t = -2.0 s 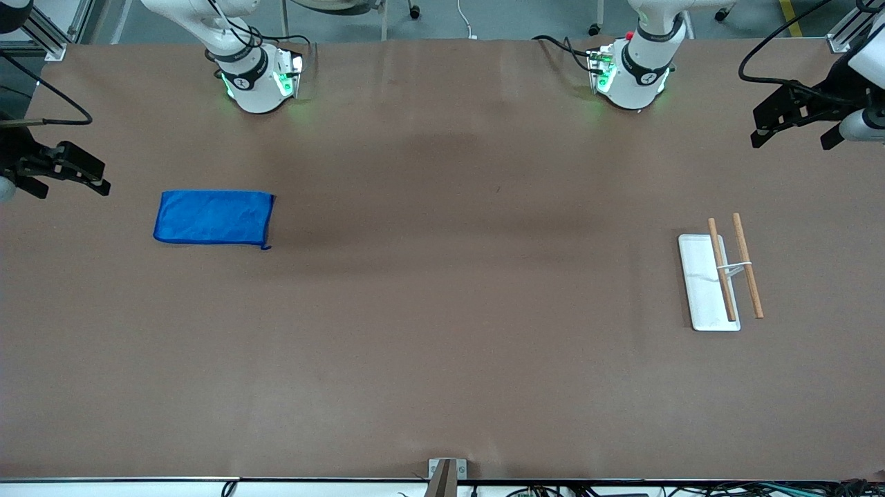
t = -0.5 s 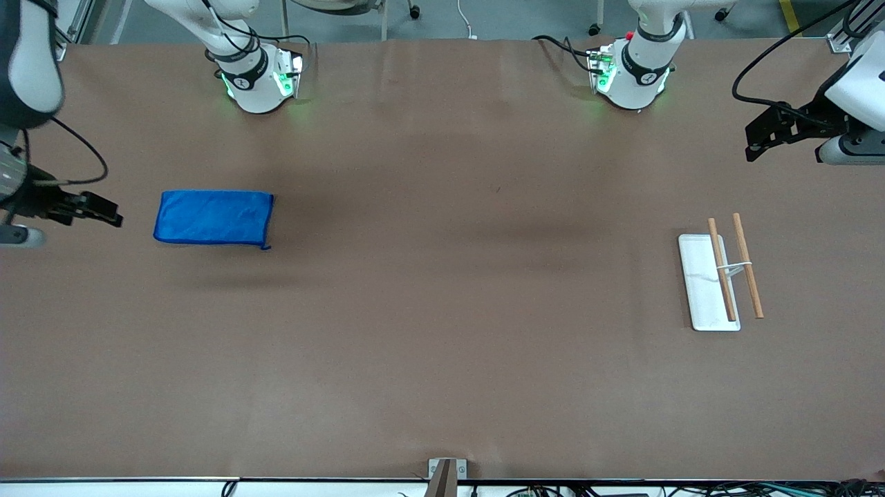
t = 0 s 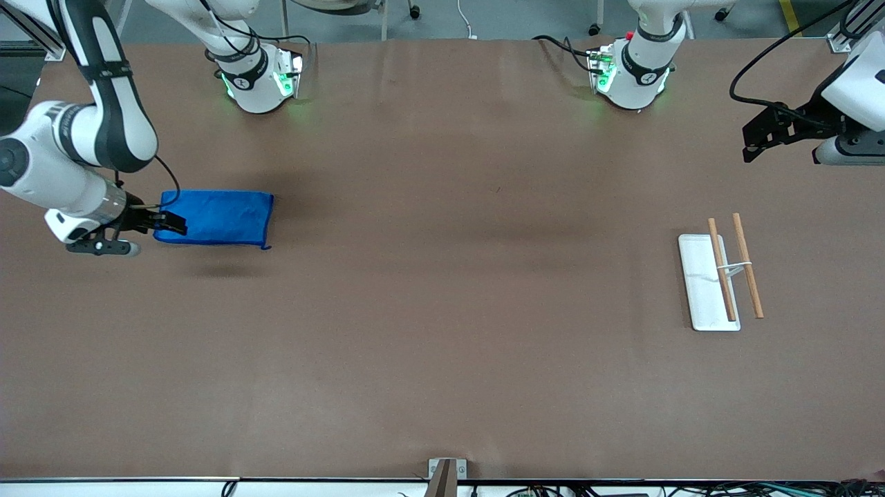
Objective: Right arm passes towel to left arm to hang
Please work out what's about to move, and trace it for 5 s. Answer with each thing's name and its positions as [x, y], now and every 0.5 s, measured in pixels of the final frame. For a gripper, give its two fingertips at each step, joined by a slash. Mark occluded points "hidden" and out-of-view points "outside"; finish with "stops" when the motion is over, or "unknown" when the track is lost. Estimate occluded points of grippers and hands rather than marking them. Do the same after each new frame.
blue towel: [213, 218] [213, 218] [215, 219] [216, 219] [218, 220] [218, 227] [213, 244] [247, 246] [315, 232] [383, 218] [433, 182]
robot's left gripper: [747, 158]/[811, 159] [742, 162]/[804, 164] [741, 162]/[803, 164] [739, 163]/[801, 165] [737, 164]/[799, 166] [737, 164]/[798, 166] [703, 189]/[756, 194] [649, 229]/[687, 235] [590, 243]/[601, 250] [532, 237]/[521, 252] [500, 231]/[483, 251]
robot's right gripper: [144, 229]/[181, 231] [177, 231]/[210, 232] [187, 224]/[218, 226] [193, 221]/[219, 223] [205, 223]/[210, 223] [204, 224]/[209, 224] [197, 240]/[202, 241] [223, 251]/[229, 251] [306, 236]/[311, 236] [371, 213]/[375, 212] [428, 171]/[430, 169]

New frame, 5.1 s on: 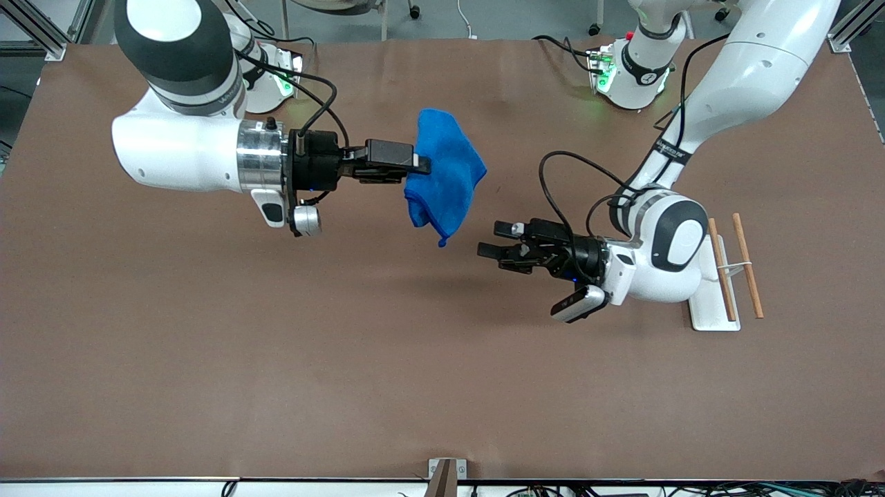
blue towel: [444, 174] [454, 177] [464, 181] [469, 182] [474, 190] [489, 220] [503, 250] [570, 271] [623, 277] [690, 267] [716, 262]
robot's left gripper: [493, 227]/[477, 247] [470, 209]/[453, 227] [495, 201]/[477, 216] [484, 204]/[480, 207] [483, 206]/[482, 207] [486, 220]/[485, 221] [509, 241]/[509, 241] [567, 261]/[568, 260] [644, 271]/[645, 270] [715, 255]/[717, 254] [760, 239]/[761, 238]
robot's right gripper: [435, 168]/[438, 166] [463, 168]/[464, 166] [465, 172]/[466, 170] [465, 173]/[466, 171] [460, 179]/[462, 175] [383, 233]/[400, 221] [295, 268]/[319, 264] [179, 273]/[217, 273] [86, 256]/[130, 262] [70, 202]/[120, 204] [95, 173]/[146, 169]

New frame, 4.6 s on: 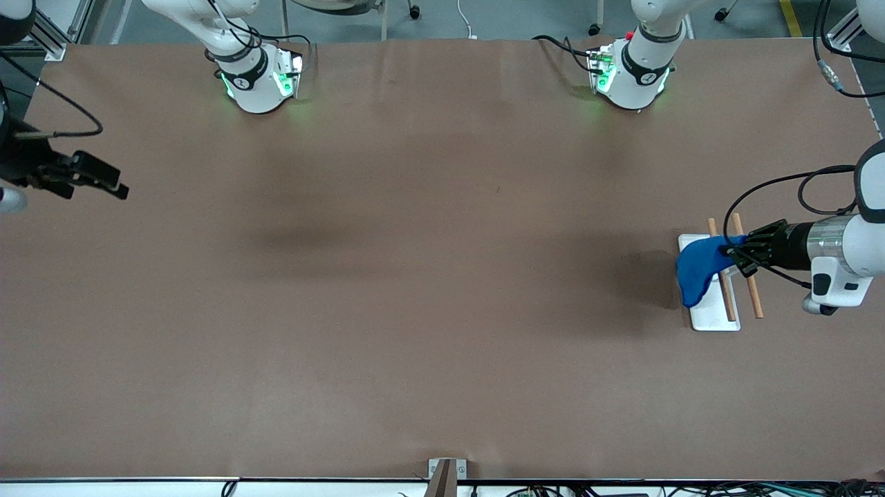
blue towel: [702, 265] [718, 261] [734, 257] [739, 264] [751, 270] [752, 271] [741, 271] [724, 271] stops
robot's left gripper: [722, 250]/[723, 249] [766, 239]/[768, 237] [788, 247]/[790, 246] [795, 268]/[797, 267] [818, 268]/[820, 267] [820, 272]/[822, 271] [810, 277]/[820, 273] [820, 280]/[855, 270] [840, 276]/outside [828, 225]/outside [790, 208]/[852, 208]
robot's right gripper: [74, 193]/[125, 194] [94, 173]/[146, 169] [90, 186]/[142, 181] [86, 196]/[139, 192] [85, 201]/[137, 197] stops

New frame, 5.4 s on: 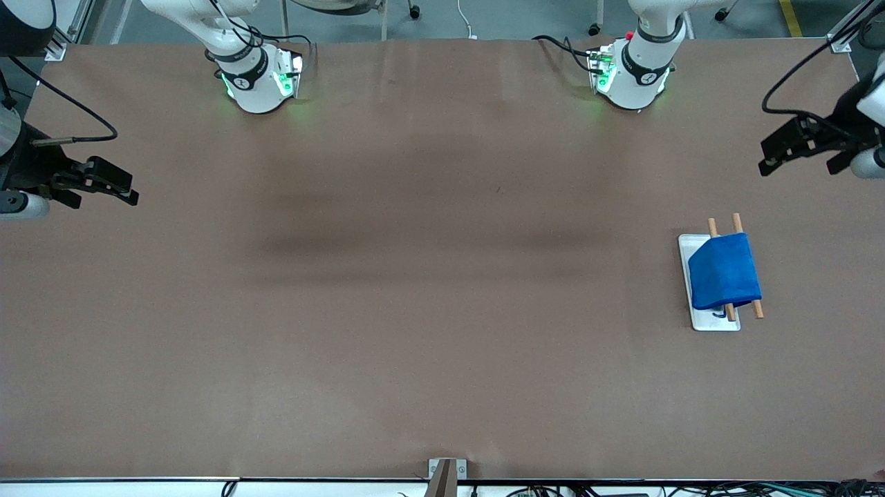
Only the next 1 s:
robot's left gripper: [763, 172]/[826, 170] [733, 143]/[794, 143] [743, 147]/[804, 147]

